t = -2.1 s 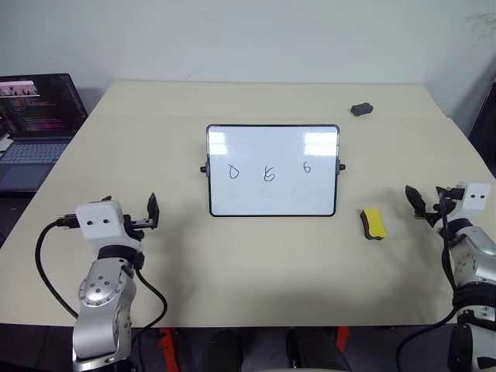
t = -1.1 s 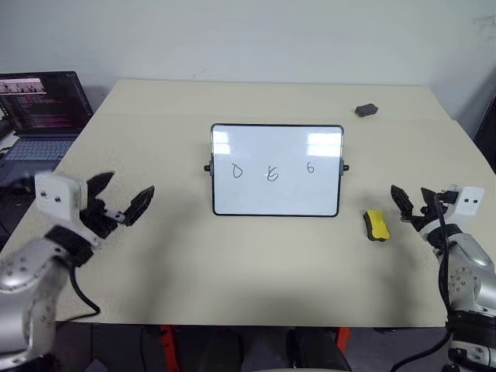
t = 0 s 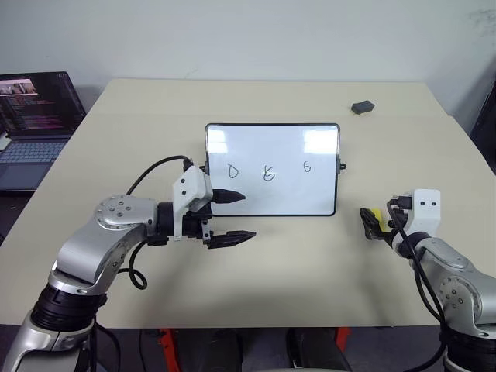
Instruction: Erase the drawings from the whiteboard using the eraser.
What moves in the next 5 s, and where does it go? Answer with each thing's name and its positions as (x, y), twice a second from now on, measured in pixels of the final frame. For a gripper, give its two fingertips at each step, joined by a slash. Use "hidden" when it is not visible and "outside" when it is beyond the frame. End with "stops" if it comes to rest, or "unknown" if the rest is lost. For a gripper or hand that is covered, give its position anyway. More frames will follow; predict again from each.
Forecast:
yellow and black eraser: (374, 224) (374, 224) (375, 223) (368, 221) (338, 209) (263, 164) (249, 172) (235, 180) (246, 152) (245, 173) (261, 185)
left gripper: (246, 198)/(257, 233) (247, 202)/(257, 239) (243, 203)/(254, 239) (217, 188)/(236, 217) (181, 179)/(208, 203) (165, 182)/(192, 202) (175, 184)/(199, 207) (184, 186)/(206, 211) (184, 191)/(205, 215) (185, 191)/(206, 216) (191, 185)/(213, 211)
right gripper: (360, 208)/(391, 208) (359, 211)/(387, 209) (361, 212)/(382, 210) (353, 212)/(374, 208) (319, 206)/(338, 197) (247, 167)/(259, 150) (237, 176)/(246, 160) (226, 186)/(233, 170) (234, 157)/(244, 142) (235, 179)/(243, 163) (245, 191)/(256, 174)

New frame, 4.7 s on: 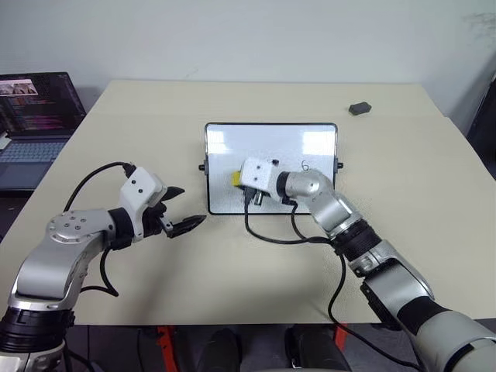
yellow and black eraser: (246, 181) (271, 188) (293, 203) (296, 183) (283, 157) (283, 152) (286, 152) (290, 177) (300, 202) (325, 214) (325, 203)
left gripper: (185, 191)/(207, 215) (195, 181)/(217, 208) (205, 180)/(225, 207) (208, 181)/(230, 207) (208, 181)/(230, 207) (205, 183)/(227, 208) (201, 184)/(223, 209) (203, 185)/(224, 210) (204, 187)/(226, 212) (223, 182)/(243, 210) (232, 180)/(251, 208)
right gripper: (236, 187)/(243, 170) (252, 193)/(265, 177) (273, 207)/(286, 192) (277, 182)/(294, 170) (269, 157)/(284, 146) (270, 152)/(284, 141) (274, 152)/(287, 140) (274, 178)/(288, 166) (281, 203)/(296, 191) (305, 213)/(321, 202) (306, 201)/(322, 191)

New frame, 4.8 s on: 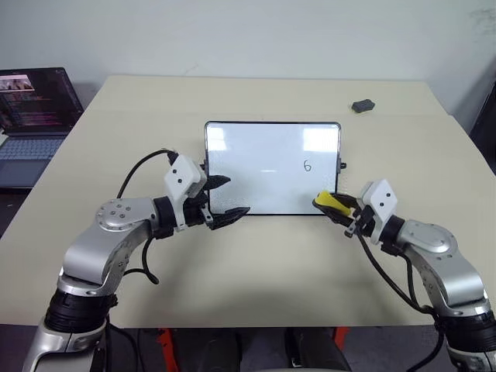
yellow and black eraser: (332, 205) (314, 199) (301, 191) (312, 176) (313, 176) (310, 166) (314, 180) (337, 185) (378, 222) (372, 218) (370, 221)
left gripper: (231, 180)/(250, 208) (234, 180)/(252, 209) (237, 181)/(254, 211) (234, 184)/(251, 214) (234, 185)/(251, 215) (234, 185)/(251, 215) (240, 184)/(256, 215) (253, 183)/(267, 216) (288, 205)/(291, 246) stops
right gripper: (312, 202)/(329, 194) (297, 198)/(312, 188) (287, 191)/(300, 180) (299, 176)/(312, 165) (300, 175)/(314, 164) (297, 166)/(311, 155) (299, 179)/(314, 168) (319, 181)/(338, 173) (363, 215)/(385, 210) (356, 209)/(381, 204) (352, 210)/(381, 202)

